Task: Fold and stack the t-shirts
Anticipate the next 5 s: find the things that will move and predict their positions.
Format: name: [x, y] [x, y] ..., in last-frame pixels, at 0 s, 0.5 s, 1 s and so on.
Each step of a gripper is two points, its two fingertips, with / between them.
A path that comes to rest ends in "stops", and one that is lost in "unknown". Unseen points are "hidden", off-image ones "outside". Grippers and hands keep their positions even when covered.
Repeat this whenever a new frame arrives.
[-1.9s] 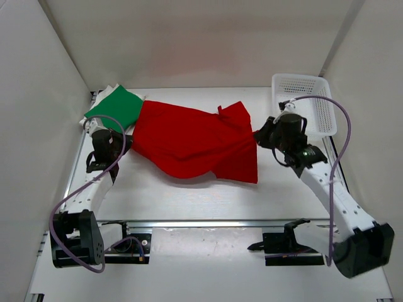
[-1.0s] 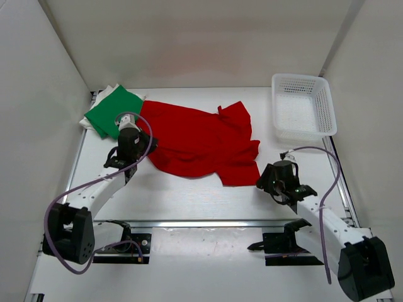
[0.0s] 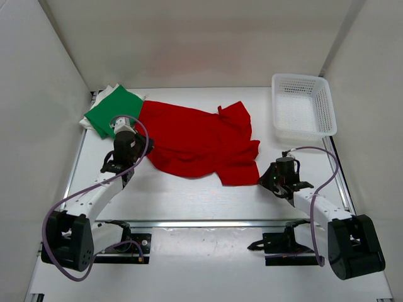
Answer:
red t-shirt: [203, 142] [212, 134] [199, 135] [193, 140] [201, 126] [196, 113] [195, 118] [201, 136] [203, 135] [203, 130] [203, 128]
robot's left gripper: [153, 140]/[153, 140] [163, 111]/[163, 111] [110, 56]/[110, 56] [126, 81]/[126, 81] [146, 74]/[146, 74] [106, 44]/[106, 44] [126, 134]/[126, 134] [131, 166]/[131, 166] [134, 156]/[134, 156] [131, 144]/[131, 144] [132, 141]/[132, 141]
robot's right gripper: [258, 180]/[260, 182] [266, 143]/[268, 143] [293, 64]/[295, 64] [278, 60]/[280, 59] [271, 57]/[273, 57] [306, 9]/[308, 9] [262, 149]/[264, 149] [263, 185]/[265, 185] [263, 155]/[264, 156] [261, 129]/[263, 130] [262, 122]/[263, 122]

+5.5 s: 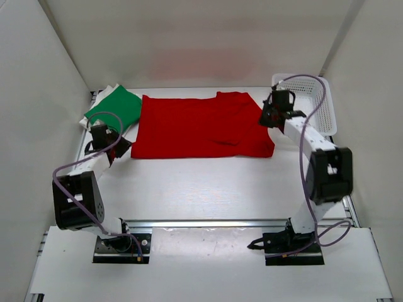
red t-shirt: [203, 127] [203, 127] [203, 127] [203, 132] [203, 145] [203, 152] stops
robot's left gripper: [128, 147]/[131, 144] [134, 160]/[138, 156] [138, 154]/[138, 154] [133, 160]/[133, 160] [129, 183]/[132, 179] [147, 165]/[153, 162] [196, 170]/[200, 170] [193, 172]/[197, 172] [192, 175]/[195, 175] [193, 176]/[197, 176] [188, 180]/[191, 179]
robot's right gripper: [259, 122]/[261, 122] [265, 153]/[271, 156] [268, 153]/[270, 154] [271, 165]/[273, 166] [274, 176]/[278, 179] [262, 172]/[263, 173] [241, 164]/[246, 166] [241, 167]/[246, 168] [238, 166]/[240, 166] [228, 138]/[231, 139] [238, 173]/[240, 173]

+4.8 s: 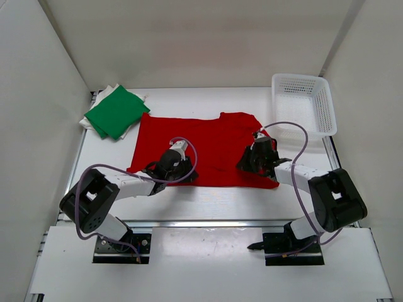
red t-shirt: [203, 152] [204, 158] stops
robot's left gripper: [194, 175]/[198, 175] [187, 189]/[191, 189] [186, 177]/[190, 177] [186, 178]/[190, 178] [181, 174]/[186, 173] [177, 164]/[182, 163] [178, 165]/[183, 164] [176, 160]/[181, 159] [165, 141]/[169, 139] [160, 141]/[165, 139] [144, 132]/[149, 130]
robot's right gripper: [236, 166]/[238, 166] [240, 168]/[244, 169] [240, 115]/[245, 116] [240, 120]/[241, 121] [237, 109]/[244, 109] [245, 110]/[254, 113] [239, 111]/[248, 114] [241, 103]/[242, 104] [242, 103]/[248, 105] [239, 108]/[242, 109] [238, 108]/[239, 108]

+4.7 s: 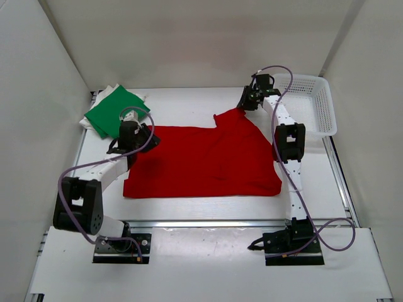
red t-shirt: [205, 160] [205, 160] [205, 160] [205, 160] [205, 160] [205, 160] [203, 162] [203, 166] [203, 171] stops
robot's left gripper: [154, 142]/[159, 139] [140, 126]/[146, 123] [138, 129]/[144, 127] [138, 128]/[143, 127] [140, 127]/[140, 127] [141, 132]/[141, 132] [142, 128]/[142, 128] [136, 138]/[136, 138] [131, 140]/[131, 140] [121, 156]/[130, 149] [159, 140]/[167, 138]
robot's right gripper: [237, 108]/[241, 109] [238, 108]/[239, 108] [236, 107]/[237, 108] [235, 107]/[236, 107] [238, 105]/[239, 105] [237, 109]/[238, 109] [243, 123]/[244, 123] [258, 144]/[260, 144] [267, 164]/[268, 165] [264, 175]/[266, 177] [247, 160]/[249, 160]

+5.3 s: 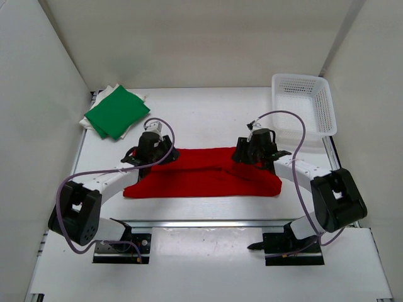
red t-shirt: [203, 172] [203, 172] [203, 173] [203, 174] [203, 174] [203, 174] [203, 173] [203, 173] [203, 173] [203, 173] [198, 162]
robot's left gripper: [172, 155]/[179, 153] [172, 160]/[179, 158] [173, 159]/[179, 157] [182, 157]/[189, 155] [180, 157]/[186, 154] [179, 152]/[184, 148] [170, 151]/[174, 147] [165, 151]/[169, 146] [180, 151]/[186, 147] [178, 155]/[185, 152] [177, 153]/[185, 151]
robot's right gripper: [232, 157]/[240, 158] [229, 169]/[230, 169] [222, 182]/[228, 181] [248, 169]/[249, 169] [247, 187]/[249, 188] [261, 155]/[267, 158] [263, 155]/[265, 156] [267, 155]/[271, 158] [254, 170]/[255, 171] [250, 180]/[251, 181] [224, 152]/[225, 153]

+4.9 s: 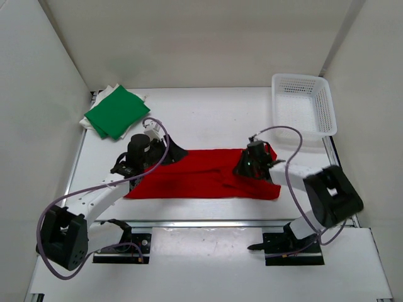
red t-shirt: [203, 173] [189, 141] [191, 133] [192, 134] [204, 142] [214, 148] [213, 152] [212, 160] [215, 144] [216, 138] [216, 136]
robot's left gripper: [180, 153]/[187, 152] [170, 153]/[178, 151] [171, 156]/[174, 156] [166, 155]/[170, 155] [178, 167]/[185, 167] [171, 190]/[184, 191] [180, 195]/[182, 196] [177, 210]/[177, 210] [190, 155]/[190, 155] [192, 138]/[192, 138] [180, 139]/[183, 138]
robot's right gripper: [234, 171]/[235, 171] [204, 112]/[210, 113] [187, 162]/[194, 161] [173, 166]/[178, 166] [227, 169]/[233, 171] [234, 197]/[241, 198] [236, 203]/[237, 203] [233, 215]/[234, 215] [240, 161]/[241, 161] [244, 143]/[245, 144] [243, 136]/[245, 136]

